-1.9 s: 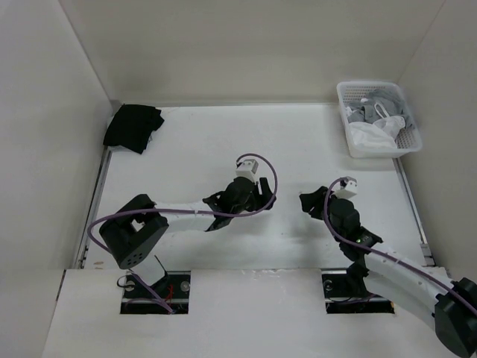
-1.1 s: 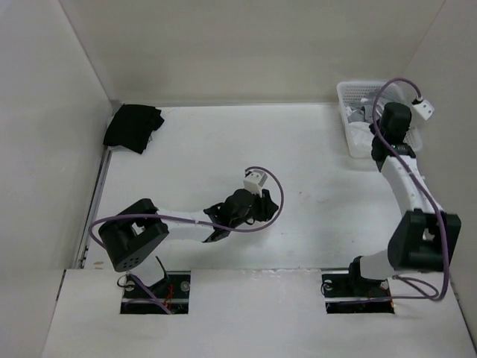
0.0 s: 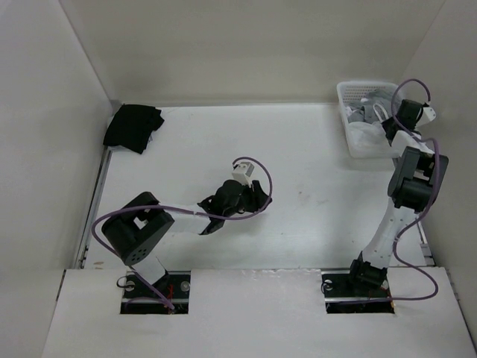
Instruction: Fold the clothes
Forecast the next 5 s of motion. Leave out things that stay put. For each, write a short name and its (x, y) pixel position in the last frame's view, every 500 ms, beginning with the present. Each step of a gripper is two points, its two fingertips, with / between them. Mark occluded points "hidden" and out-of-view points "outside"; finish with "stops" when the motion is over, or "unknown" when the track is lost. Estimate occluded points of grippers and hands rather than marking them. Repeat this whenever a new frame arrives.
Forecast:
white tank top: (375, 131) (374, 119) (370, 113) (371, 116) (371, 116) (371, 119) (306, 141) (264, 190) (257, 199) (253, 189) (253, 187)
robot's left gripper: (263, 197)/(271, 198) (264, 197)/(272, 198) (261, 196)/(269, 197) (259, 198)/(267, 198) (260, 198)/(267, 198) (260, 198)/(267, 198) (251, 187)/(258, 186) (221, 181)/(230, 177) (223, 208)/(234, 208) (220, 201)/(222, 201) (214, 155)/(223, 152)
robot's right gripper: (390, 125)/(390, 125) (393, 99)/(393, 99) (390, 88)/(390, 88) (379, 116)/(386, 125) (360, 122)/(366, 128) (365, 126)/(365, 126) (346, 87)/(346, 87) (291, 195)/(299, 200) (291, 211)/(301, 214) (285, 211)/(285, 211) (281, 203)/(282, 203)

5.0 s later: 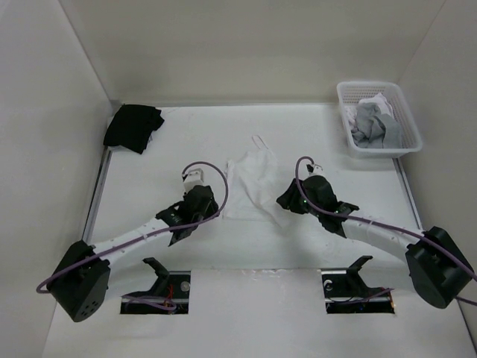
white tank top: (253, 187) (253, 187) (251, 189) (242, 192) (238, 192) (238, 192) (239, 183) (242, 164) (240, 157) (246, 139) (247, 162)
robot's left gripper: (209, 208)/(217, 206) (218, 216)/(229, 214) (224, 211)/(226, 211) (193, 194)/(195, 193) (194, 196)/(196, 195) (195, 196)/(197, 195) (189, 163)/(190, 162) (153, 120)/(154, 119) (184, 107)/(186, 106) (191, 106)/(193, 105) (198, 208)/(200, 207)
robot's right gripper: (278, 199)/(284, 201) (282, 205)/(288, 207) (283, 206)/(290, 208) (269, 210)/(277, 212) (262, 227)/(268, 228) (258, 229)/(259, 229) (283, 186)/(283, 186) (334, 137)/(334, 137) (300, 106)/(300, 106) (308, 110)/(308, 110) (292, 219)/(292, 219)

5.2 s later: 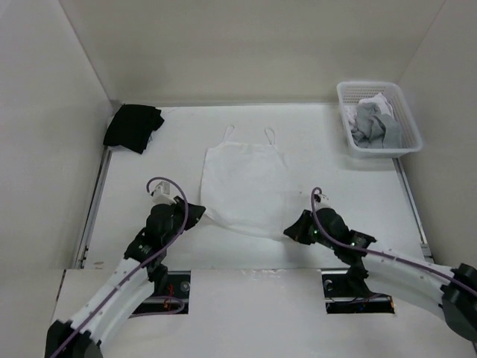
white tank top: (246, 188) (246, 175) (245, 163) (245, 161) (245, 161) (245, 160) (245, 160) (245, 162) (239, 200) (240, 203) (245, 188)
robot's left gripper: (202, 208)/(203, 207) (195, 179)/(197, 178) (204, 127)/(208, 123) (190, 175)/(196, 169) (196, 179)/(202, 174) (197, 177)/(199, 176) (198, 177)/(199, 176) (196, 171)/(198, 170) (179, 174)/(180, 173) (193, 174)/(194, 173) (195, 166)/(196, 165)
robot's right gripper: (284, 231)/(284, 231) (294, 189)/(294, 189) (294, 137)/(297, 139) (286, 171)/(286, 171) (287, 186)/(291, 189) (284, 189)/(289, 191) (285, 186)/(286, 187) (290, 183)/(290, 183) (301, 199)/(301, 199) (294, 175)/(294, 175) (294, 161)/(294, 161)

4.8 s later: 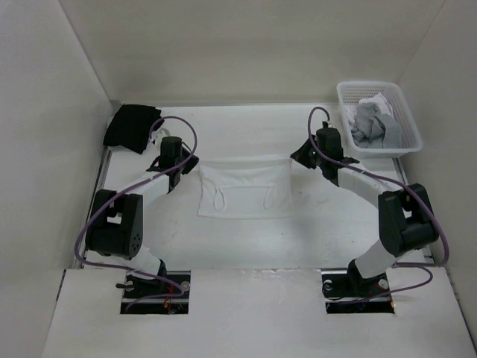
white tank top: (245, 188) (245, 187) (248, 192) (248, 192) (247, 192) (247, 192) (250, 193) (258, 193) (263, 192) (259, 191) (258, 190)
robot's left gripper: (196, 159)/(197, 158) (195, 176)/(196, 175) (194, 206)/(198, 203) (213, 183)/(217, 181) (206, 185)/(209, 182) (209, 175)/(213, 172) (213, 178)/(217, 175) (221, 178)/(225, 176) (215, 179)/(219, 177) (218, 182)/(223, 179) (226, 198)/(229, 197)
robot's right gripper: (292, 156)/(292, 156) (295, 176)/(295, 176) (295, 202)/(298, 203) (283, 182)/(283, 182) (287, 184)/(287, 184) (289, 191)/(295, 195) (287, 195)/(287, 195) (304, 183)/(304, 183) (257, 176)/(258, 176) (251, 176)/(251, 176) (283, 204)/(283, 204)

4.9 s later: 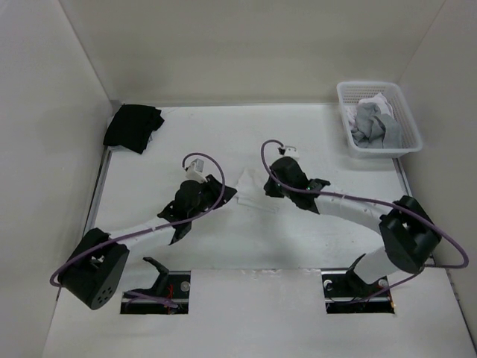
robot's left gripper: (232, 190)/(235, 189) (224, 185)/(231, 183) (232, 184)/(237, 182) (232, 192)/(233, 191) (230, 183)/(237, 181) (237, 190)/(243, 188) (237, 191)/(239, 190) (229, 194)/(236, 192) (206, 183)/(218, 179) (189, 190)/(201, 185) (197, 195)/(211, 190)
robot's right gripper: (265, 186)/(265, 186) (285, 192)/(288, 192) (280, 181)/(285, 183) (284, 181)/(284, 181) (283, 168)/(289, 171) (282, 179)/(287, 181) (288, 183)/(288, 183) (286, 179)/(290, 182) (300, 184)/(309, 187) (308, 193)/(319, 198) (307, 194)/(318, 199)

